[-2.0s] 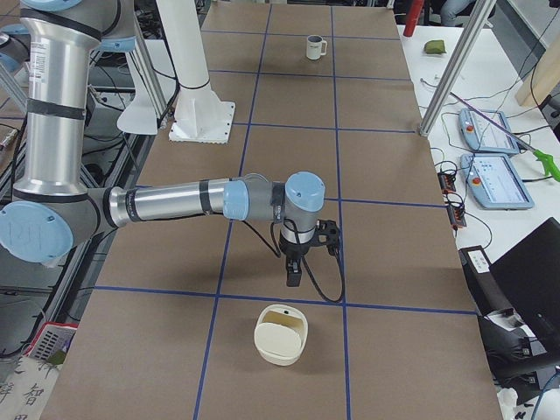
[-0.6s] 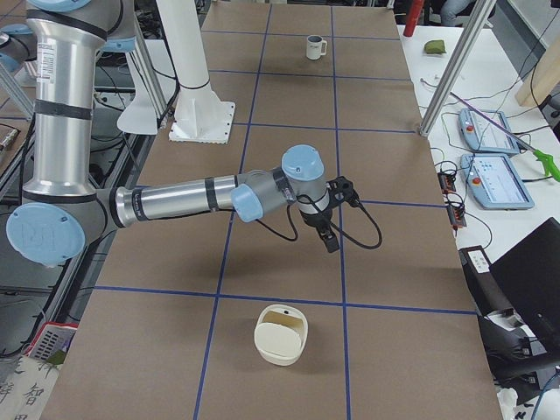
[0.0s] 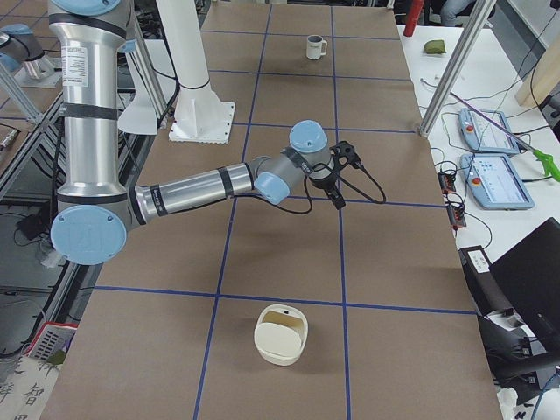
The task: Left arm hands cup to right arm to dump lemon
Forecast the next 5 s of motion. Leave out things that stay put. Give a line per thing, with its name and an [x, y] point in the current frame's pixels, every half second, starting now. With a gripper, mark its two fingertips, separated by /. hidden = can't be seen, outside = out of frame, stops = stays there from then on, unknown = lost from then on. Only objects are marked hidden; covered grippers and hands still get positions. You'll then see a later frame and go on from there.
white mug: [315, 47] [315, 47] [315, 47] [315, 47] [316, 47] [319, 47] [329, 44] [351, 37] [351, 44] [347, 53] [343, 63]
robot's left gripper: outside/[325, 4] [324, 19]/[320, 26] [320, 29]/[318, 36] [319, 35]/[317, 40] [318, 39]/[317, 41] [319, 40]/[319, 40] [331, 37]/[331, 37] [349, 31]/[349, 31] [356, 31]/[357, 31] [349, 44]/[349, 44] [339, 55]/[340, 55]
robot's right gripper: [325, 185]/[339, 206] [323, 172]/[336, 192] [322, 170]/[335, 189] [321, 170]/[335, 189] [322, 171]/[335, 190] [324, 167]/[338, 185] [333, 150]/[349, 167] [340, 129]/[357, 140] [337, 93]/[354, 100] [323, 79]/[339, 81] [323, 72]/[338, 72]

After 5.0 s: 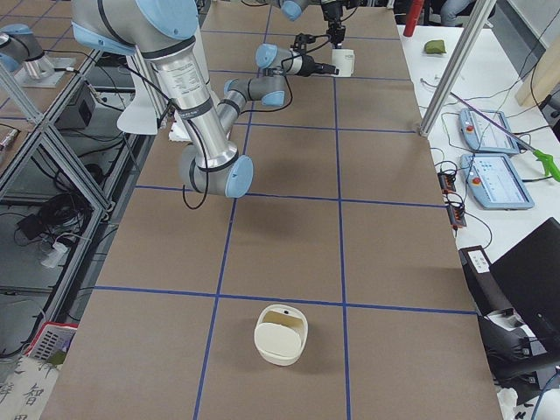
white mug: [343, 63] [337, 65] [332, 68] [329, 69] [327, 71] [326, 72] [326, 79] [335, 91] [344, 103] [342, 122] [333, 144]
robot's left gripper: [339, 56]/[339, 56] [333, 61]/[333, 61] [329, 61]/[329, 61] [326, 60]/[326, 59] [323, 59]/[323, 59] [321, 58]/[324, 57] [327, 38]/[334, 35] [333, 33]/[336, 32] [338, 28]/[337, 33] [339, 18]/[333, 26] [336, 13]/[330, 22]
robot's right gripper: [323, 72]/[338, 72] [323, 70]/[338, 71] [323, 71]/[338, 72] [323, 71]/[338, 72] [324, 71]/[338, 72] [322, 79]/[335, 80] [322, 85]/[334, 88] [328, 95]/[339, 103] [340, 107]/[349, 116] [340, 126]/[347, 140] [325, 141]/[327, 159]

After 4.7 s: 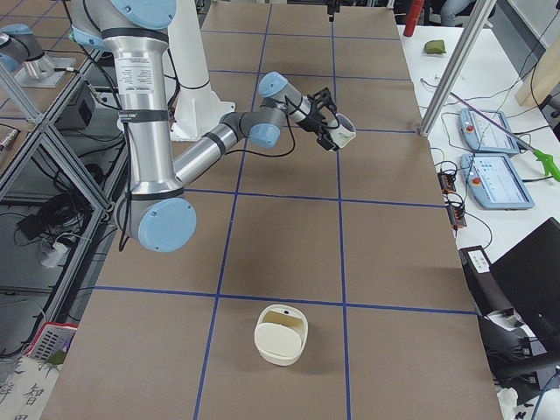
white mug: [340, 131] [327, 154] [313, 191] [298, 238] [294, 256] [292, 269] [291, 281] [293, 277] [295, 271] [293, 271] [289, 272]
robot's right gripper: [333, 134]/[338, 149] [320, 151]/[321, 171] [315, 185]/[315, 209] [299, 228]/[297, 255] [286, 258]/[280, 285] [294, 262]/[284, 284] [299, 263]/[290, 280] [308, 259]/[299, 271] [307, 257]/[299, 263] [304, 257]/[296, 258] [301, 263]/[294, 258]

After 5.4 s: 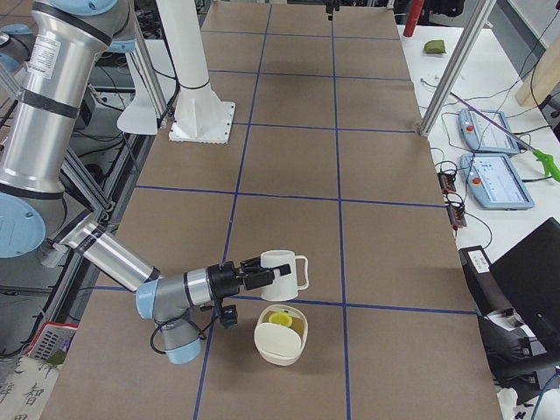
white mug: [280, 275] [277, 274] [273, 274] [275, 269] [278, 261] [284, 253] [306, 239] [328, 225] [348, 201] [367, 176] [376, 152]
robot's left gripper: [337, 13]/[331, 22] [337, 13]/[331, 22] [337, 13]/[331, 22] [337, 13]/[330, 22] [337, 13]/[330, 22] [336, 14]/[330, 22] [336, 14]/[330, 22] [339, 14]/[333, 22] [343, 20]/[335, 27] [342, 26]/[340, 32] [336, 39]/[340, 42]
robot's right gripper: [292, 267]/[286, 259] [286, 271]/[281, 260] [283, 269]/[278, 260] [278, 248]/[273, 256] [276, 240]/[275, 263] [282, 235]/[284, 266] [291, 240]/[301, 269] [319, 223]/[333, 249] [347, 198]/[364, 219] [363, 176]/[380, 194] [372, 154]/[387, 169]

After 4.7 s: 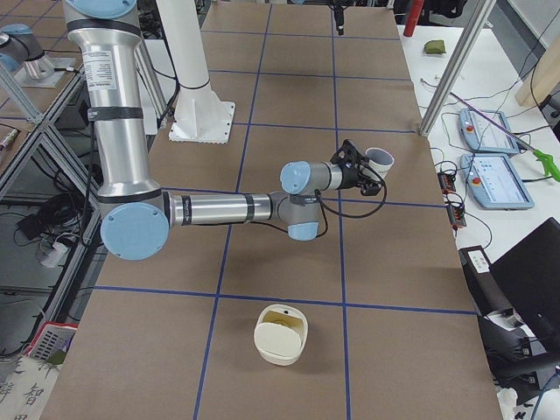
white mug: [376, 165] [376, 141] [373, 117] [359, 93] [351, 85] [345, 80] stops
robot's left gripper: [340, 32]/[341, 36] [334, 42]/[340, 43] [334, 46]/[343, 47] [336, 51]/[346, 52] [340, 54]/[352, 53] [340, 60]/[348, 59] [336, 67]/[341, 66] stops
robot's right gripper: [368, 166]/[383, 183] [374, 142]/[388, 154] [367, 121]/[380, 125] [358, 99]/[368, 100] [348, 88]/[357, 90] [345, 86]/[353, 88] [343, 84]/[351, 86] stops

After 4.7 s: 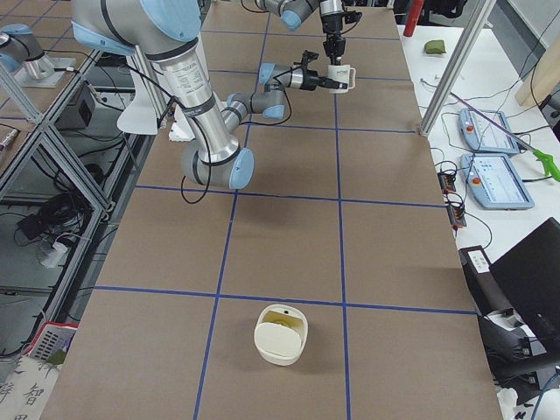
white mug: [340, 79] [343, 79] [345, 79] [345, 79] [346, 79] [353, 78] [357, 76] [356, 69] [352, 59] [338, 51] [325, 43]
robot's left gripper: [335, 69]/[338, 69] [339, 70]/[339, 70] [341, 70]/[342, 70] [341, 70]/[342, 70] [343, 70]/[343, 70] [349, 69]/[349, 69] [356, 66]/[357, 66] [357, 61]/[357, 61] [352, 48]/[353, 48] [339, 35]/[339, 35] [324, 28]/[323, 28]
robot's right gripper: [340, 84]/[347, 86] [340, 84]/[347, 86] [338, 85]/[346, 87] [331, 84]/[338, 87] [319, 79]/[326, 82] [314, 75]/[321, 80] [326, 76]/[332, 79] [348, 80]/[356, 80] [369, 96]/[378, 91] [385, 112]/[398, 110] [396, 130]/[412, 135]

